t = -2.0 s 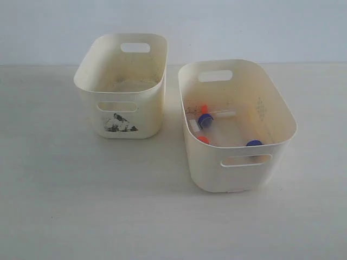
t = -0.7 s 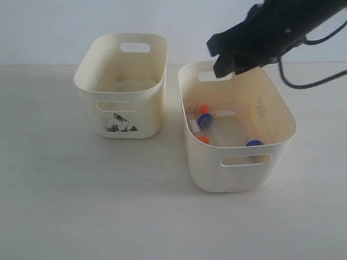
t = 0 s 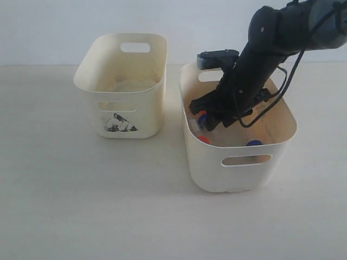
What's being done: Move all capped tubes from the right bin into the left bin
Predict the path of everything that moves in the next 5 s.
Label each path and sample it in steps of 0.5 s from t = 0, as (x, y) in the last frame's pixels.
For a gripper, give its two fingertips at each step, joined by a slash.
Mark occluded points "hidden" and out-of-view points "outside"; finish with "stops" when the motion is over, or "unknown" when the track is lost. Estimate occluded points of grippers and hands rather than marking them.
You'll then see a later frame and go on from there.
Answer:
blue-capped clear tube: (208, 128) hidden hidden (203, 35) (145, 57) (138, 86) (136, 92) stops
orange-capped clear tube: (219, 112) hidden hidden (219, 112) (219, 112) (219, 112) (219, 112) (219, 112) (219, 113) (219, 119) (221, 94)
blue-capped clear tube: (254, 151) (255, 151) (255, 151) (254, 151) (254, 151) (254, 151) (254, 151) (254, 151) (255, 153) (256, 161) (256, 160)
robot's right gripper: (207, 127)/(224, 123) (203, 138)/(227, 133) (208, 137)/(222, 134) (186, 24)/(202, 25) (116, 40)/(133, 39) (147, 38)/(161, 34) (229, 98)/(235, 87) (229, 128)/(227, 106) (224, 128)/(222, 106) (223, 129)/(222, 116) (222, 108)/(223, 95)

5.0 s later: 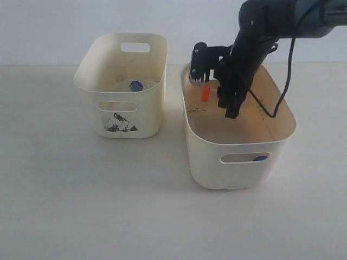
orange-capped clear tube: (221, 94) (191, 42) (155, 34) (132, 48) hidden hidden hidden hidden hidden hidden hidden
robot's right gripper: (222, 108)/(223, 95) (182, 51)/(192, 42) (143, 32)/(157, 34) (109, 54)/(133, 48) (141, 30)/(158, 28) (227, 82)/(247, 78) (184, 106)/(207, 108) (182, 101)/(206, 107) (183, 98)/(207, 105) (185, 108)/(208, 115) (188, 120)/(213, 127)

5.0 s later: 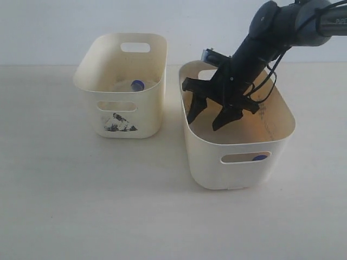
orange-capped clear tube: (195, 133) (194, 134) (198, 132) (205, 131) (207, 131) (214, 127) (223, 104) (221, 50) (165, 23) (133, 51) hidden
plain cream plastic bin: (236, 124) (228, 124) (222, 121) (227, 118) (228, 117) (235, 116) (244, 120) stops
robot's right gripper: (188, 120)/(213, 127) (184, 135)/(210, 140) (196, 133)/(214, 136) (201, 132)/(219, 135) (204, 132)/(218, 134) (210, 125)/(224, 125) (211, 103)/(225, 104) (222, 35)/(238, 36) (147, 15)/(164, 20) (118, 48)/(134, 51) (113, 49)/(139, 54)

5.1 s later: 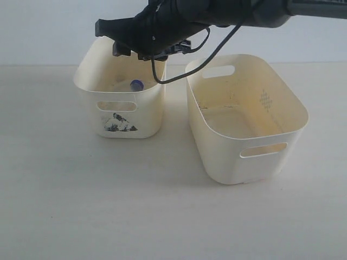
blue-capped clear tube: (135, 92) (114, 89) stops
robot's right gripper: (113, 49)/(139, 54) (141, 32)/(168, 31) (222, 62)/(249, 53) (241, 60)/(268, 47) (223, 89)/(247, 79) (210, 82)/(234, 81) (207, 108)/(231, 112) (203, 130)/(232, 135) (202, 131)/(232, 137) (203, 136)/(233, 141) (219, 139)/(234, 141)

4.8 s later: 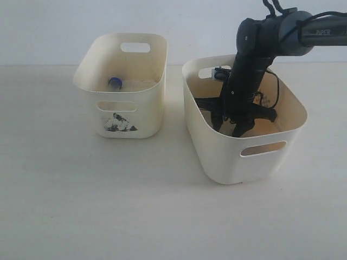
blue-capped clear tube: (228, 140) (229, 139) (245, 87) (202, 32) (152, 30) (145, 49) (117, 104) stops
robot's right gripper: (216, 138)/(236, 141) (220, 134)/(236, 135) (233, 72)/(250, 73) (195, 7)/(210, 17) (144, 3)/(160, 13) (142, 26)/(156, 33) (148, 27)/(149, 27) (189, 29)/(190, 29) (237, 88)/(238, 88) (236, 67)/(237, 67) (234, 52)/(234, 52)

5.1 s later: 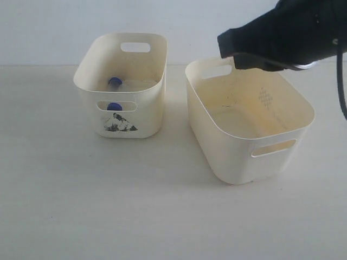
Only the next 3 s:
robot's right gripper: (238, 57)/(238, 57) (315, 71)/(316, 71) outside outside outside outside outside

